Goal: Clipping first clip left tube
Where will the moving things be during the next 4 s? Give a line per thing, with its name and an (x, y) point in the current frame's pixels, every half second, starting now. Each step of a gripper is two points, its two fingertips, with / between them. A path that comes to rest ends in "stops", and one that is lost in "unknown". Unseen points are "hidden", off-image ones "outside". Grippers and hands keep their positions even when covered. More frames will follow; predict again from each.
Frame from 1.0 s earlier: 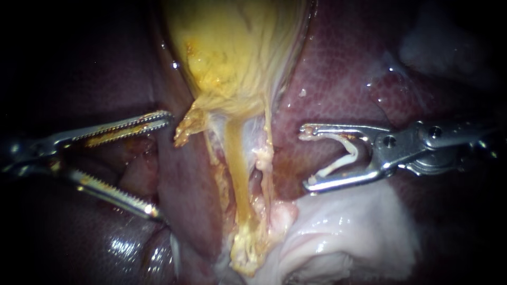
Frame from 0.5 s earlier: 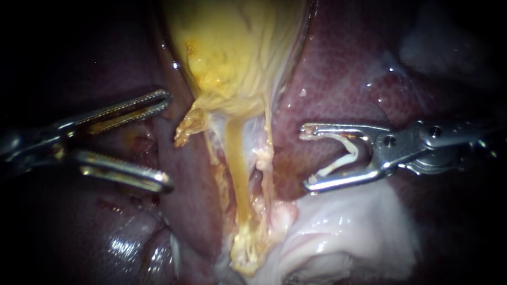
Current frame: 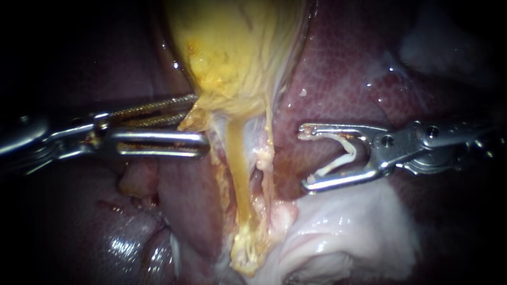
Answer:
white surgical clip: (334, 154) (334, 154) (302, 177) (270, 199) (250, 201) (242, 235) (227, 242) (221, 243) (217, 243)
left gripper: (197, 101)/(208, 145) (205, 115)/(211, 123) (189, 108)/(193, 114) (173, 101)/(176, 106) (175, 108)/(179, 113) (176, 103)/(180, 108) (184, 103)/(188, 108) (188, 106)/(192, 110) (189, 106)/(193, 111)
right gripper: (299, 131)/(303, 187) (298, 131)/(303, 187) (268, 155)/(275, 207) (238, 180)/(246, 227) (232, 180)/(226, 227) (219, 219)/(224, 265) (201, 228)/(210, 269) (193, 234)/(203, 264) (190, 241)/(196, 256)

